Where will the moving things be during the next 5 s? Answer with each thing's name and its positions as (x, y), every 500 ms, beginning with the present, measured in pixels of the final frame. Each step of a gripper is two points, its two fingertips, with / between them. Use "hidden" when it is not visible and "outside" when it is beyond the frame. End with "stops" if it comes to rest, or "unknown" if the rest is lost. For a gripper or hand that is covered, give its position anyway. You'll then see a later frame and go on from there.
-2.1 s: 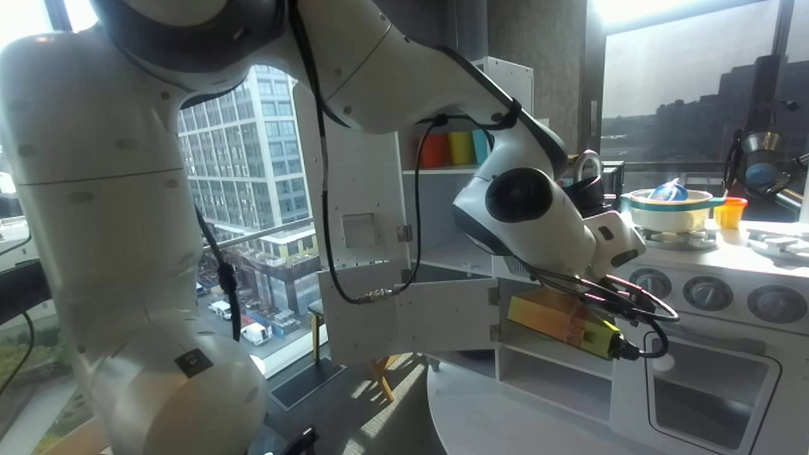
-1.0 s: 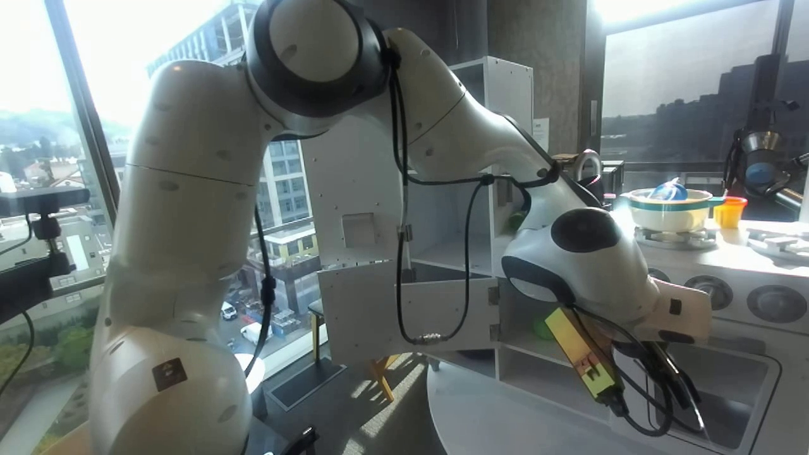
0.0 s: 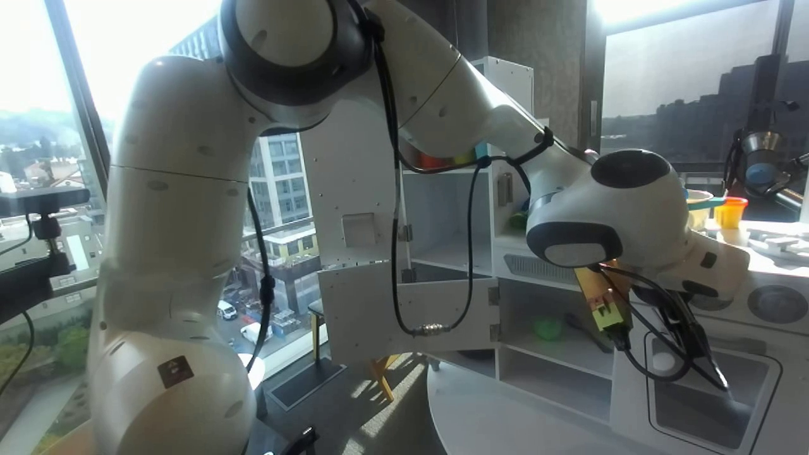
gripper: (692, 353)/(662, 307) (704, 360)/(674, 312) (711, 378)/(681, 329) (729, 385)/(696, 335) (761, 420)/(722, 363) (763, 396)/(722, 341) (724, 372)/(687, 323) (724, 381)/(688, 330) (749, 394)/(709, 340) (750, 392)/(710, 339) (738, 389)/(704, 335)

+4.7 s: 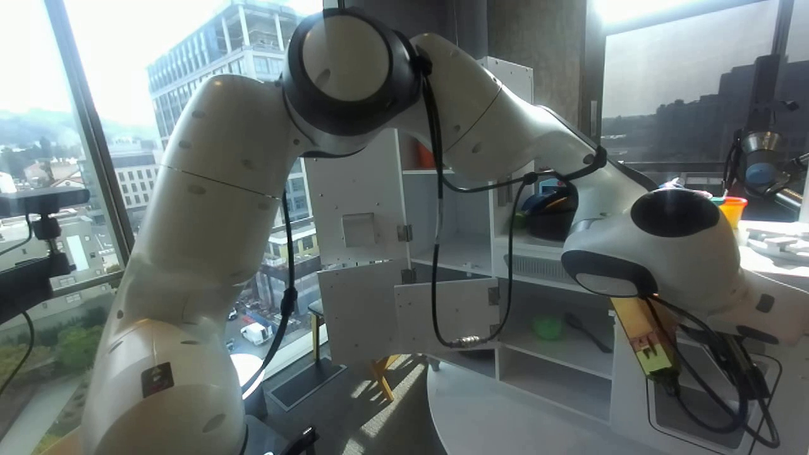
white toy oven door with window: (712, 393) (714, 398) (716, 404) (719, 409) (723, 416) (726, 420) (726, 420) (726, 420) (726, 420) (727, 420) (732, 422)
gripper: (748, 391)/(710, 337) (735, 393)/(702, 339) (742, 395)/(705, 341) (804, 434)/(749, 372) outside/(772, 345) outside/(739, 331) (703, 363)/(642, 325) (692, 350)/(635, 319) (698, 337)/(638, 311) (654, 322)/(602, 302) (652, 343)/(602, 323)

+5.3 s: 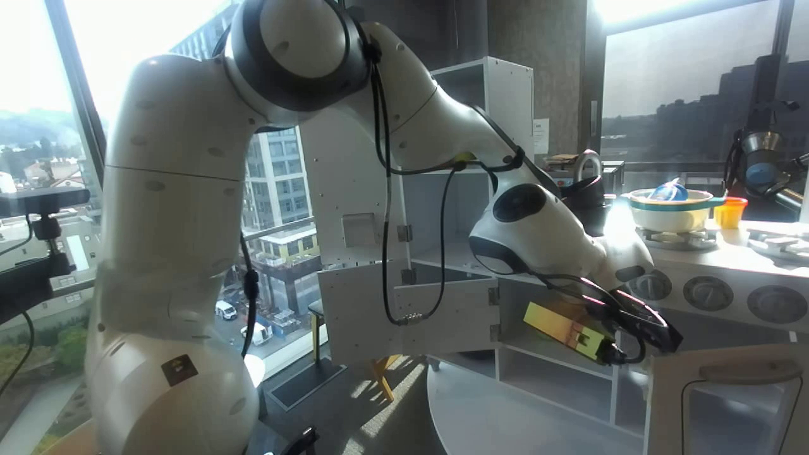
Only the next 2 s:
white toy oven door with window: (734, 423) (757, 435) (774, 443) stops
gripper: (670, 353)/(617, 331) (720, 366)/(658, 340) (763, 373)/(692, 345) (731, 365)/(664, 339) (688, 363)/(619, 340)

